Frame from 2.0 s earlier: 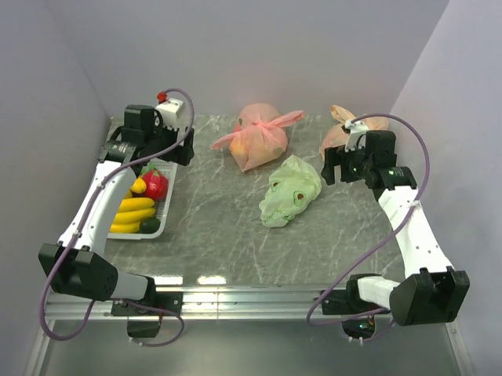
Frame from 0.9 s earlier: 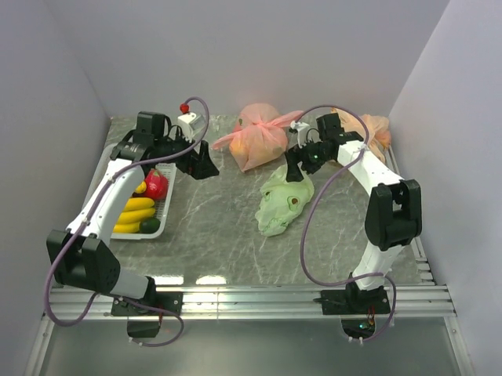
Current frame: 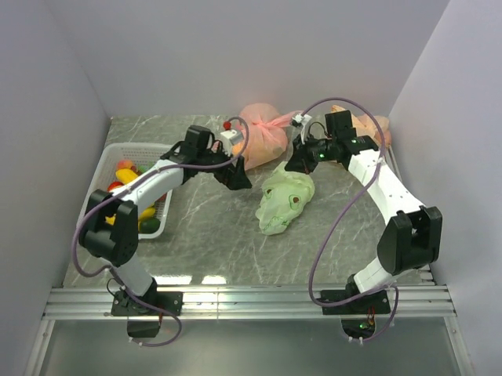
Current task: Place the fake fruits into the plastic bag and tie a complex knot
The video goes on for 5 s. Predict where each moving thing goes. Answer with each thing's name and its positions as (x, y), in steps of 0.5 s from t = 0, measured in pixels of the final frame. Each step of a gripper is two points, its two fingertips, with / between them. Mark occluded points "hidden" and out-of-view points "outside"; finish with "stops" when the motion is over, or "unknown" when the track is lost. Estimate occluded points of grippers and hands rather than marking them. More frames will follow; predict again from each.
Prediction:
light green plastic bag: (285, 197) (286, 194) (281, 173) (290, 198) (295, 211) (292, 210) (290, 213) (287, 200) (282, 188) (281, 179) (277, 180)
robot's left gripper: (239, 174)/(252, 186) (268, 186)/(272, 188) (280, 183)/(280, 183) (285, 228)/(285, 228) (298, 221)/(299, 227) (254, 157)/(268, 179) (245, 190)/(245, 190) (232, 189)/(232, 189) (234, 186)/(234, 186) (234, 185)/(234, 185) (211, 155)/(225, 167)
robot's right gripper: (285, 169)/(285, 169) (295, 172)/(308, 166) (318, 169)/(330, 183) (310, 193)/(323, 208) (309, 210)/(310, 211) (308, 203)/(308, 203) (309, 210)/(309, 210) (308, 180)/(321, 167) (326, 181)/(345, 183) (320, 194)/(322, 195) (326, 194)/(326, 194)

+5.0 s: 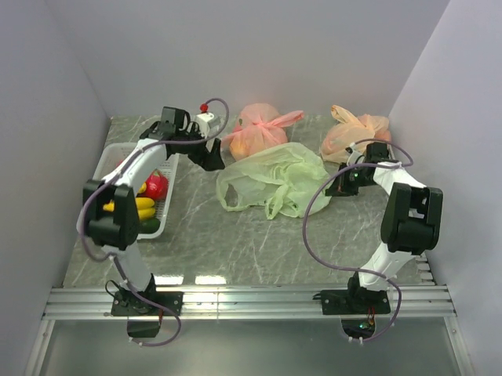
light green plastic bag: (277, 180) (278, 182) (277, 177) (276, 183) (277, 193) (276, 194) (275, 193) (269, 182) (264, 165) (266, 157) (263, 157)
robot's left gripper: (211, 155)/(225, 167) (261, 183)/(274, 202) (262, 192)/(262, 192) (254, 208)/(254, 208) (249, 177)/(256, 197) (196, 181)/(217, 184) (207, 210)/(227, 206) (215, 161)/(215, 161) (226, 157)/(226, 157) (228, 141)/(228, 141) (225, 134)/(225, 134)
robot's right gripper: (326, 194)/(326, 194) (320, 198)/(320, 198) (324, 195)/(324, 195) (322, 192)/(333, 198) (318, 165)/(335, 165) (247, 204)/(265, 193) (257, 216)/(265, 212) (282, 188)/(282, 188) (307, 170)/(321, 157) (308, 179)/(327, 171) (306, 163)/(327, 156)

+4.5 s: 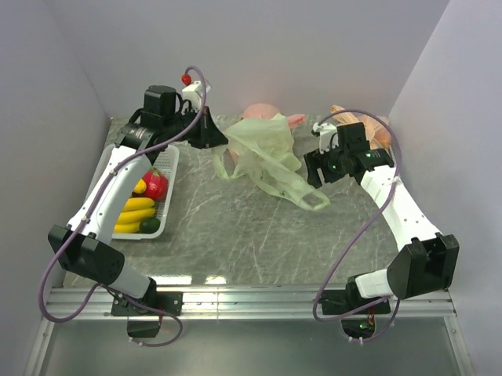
light green plastic bag: (267, 157) (262, 157) (258, 157) (263, 165) (268, 174) (272, 182) (285, 186) (283, 189) (282, 181) (267, 170) (255, 179)
robot's left gripper: (227, 140)/(227, 140) (225, 134)/(225, 134) (225, 132)/(225, 132) (212, 127)/(212, 127) (233, 157)/(233, 157) (238, 147)/(238, 147) (225, 131)/(225, 131) (209, 119)/(210, 113) (226, 171)/(244, 181) (251, 159)/(252, 159) (230, 146)/(230, 146)
robot's right gripper: (309, 181)/(328, 173) (303, 163)/(324, 155) (270, 194)/(291, 185) (313, 194)/(313, 194) (307, 168)/(327, 153) (268, 190)/(286, 171) (281, 189)/(281, 189) (285, 196)/(285, 196) (281, 170)/(281, 170) (274, 179)/(274, 179) (288, 191)/(289, 191)

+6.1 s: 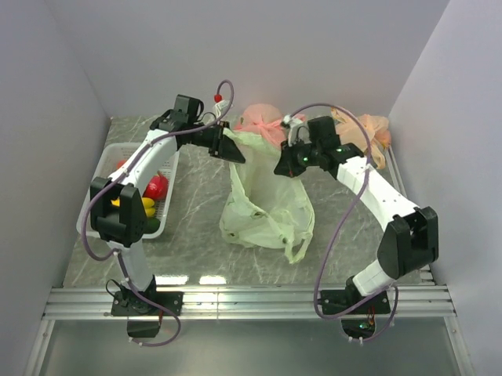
light green plastic bag: (267, 198) (253, 191) (255, 195) (259, 190) (260, 191) (261, 193) (261, 193) (261, 194) (260, 194) (256, 190) (253, 183)
oblong yellow mango: hidden (132, 181) (132, 181) (132, 181) (132, 181) (132, 181) (133, 181) (138, 173) (164, 138) (223, 147) (249, 180)
robot's left gripper: (243, 160)/(244, 160) (216, 149)/(229, 156) (221, 182)/(234, 191) (195, 150)/(209, 166) (127, 159)/(153, 156) (117, 175)/(141, 163) (124, 177)/(137, 168) (128, 177)/(141, 169) (156, 133)/(166, 131) (240, 139)/(244, 149) (255, 181)/(254, 193)
robot's right gripper: (275, 171)/(275, 171) (276, 170)/(276, 170) (278, 170)/(278, 170) (285, 170)/(285, 170) (289, 173)/(289, 173) (290, 172)/(290, 172) (289, 172)/(289, 172) (288, 173)/(288, 173) (286, 173)/(286, 173) (280, 173)/(280, 173) (276, 161)/(276, 161)

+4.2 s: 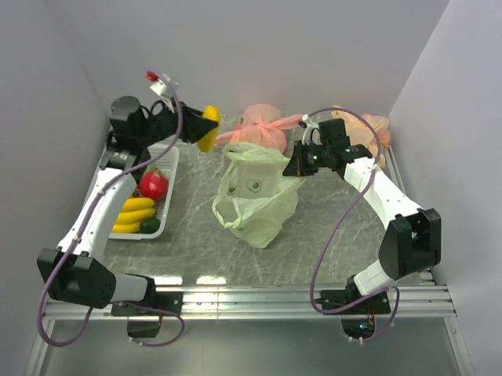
light green plastic bag: (258, 193) (255, 187) (255, 185) (255, 186) (251, 184) (251, 185) (253, 187) stops
oblong yellow mango: (209, 128) (235, 162) (251, 183) hidden (230, 209) (231, 210) stops
robot's left gripper: (208, 116)/(216, 122) (249, 167)/(251, 179) (251, 209)/(249, 222) (243, 190)/(246, 211) (208, 144)/(221, 165) (139, 162)/(155, 180) (98, 175)/(118, 190) (107, 193)/(122, 197) (112, 187)/(122, 189) (114, 187)/(120, 188) (117, 189)/(118, 189)
robot's right gripper: (283, 174)/(283, 174) (276, 169)/(276, 169) (276, 156)/(276, 156) (275, 156)/(275, 156) (273, 161)/(273, 161) (274, 159)/(274, 159) (274, 162)/(274, 162) stops

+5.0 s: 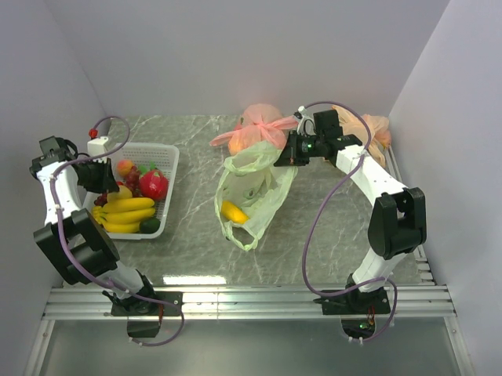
light green plastic bag: (254, 190) (254, 190) (252, 190) (256, 195) (257, 193) (255, 192) (252, 179) stops
oblong yellow mango: (234, 211) (234, 211) (235, 212) (237, 215) (238, 214) (238, 212) (231, 196) stops
round yellow pear: (120, 196) (121, 170) (196, 153) (235, 173) (225, 190) (252, 168) (250, 170) (243, 186) stops
robot's left gripper: (118, 189)/(118, 189) (118, 162)/(118, 162) (188, 146)/(188, 146) (228, 164)/(228, 164) (218, 181)/(218, 181) (246, 159)/(246, 159) (246, 158)/(248, 162) (219, 154)/(226, 170) (113, 169)/(131, 188) (105, 188)/(118, 206) (119, 200)/(128, 217)

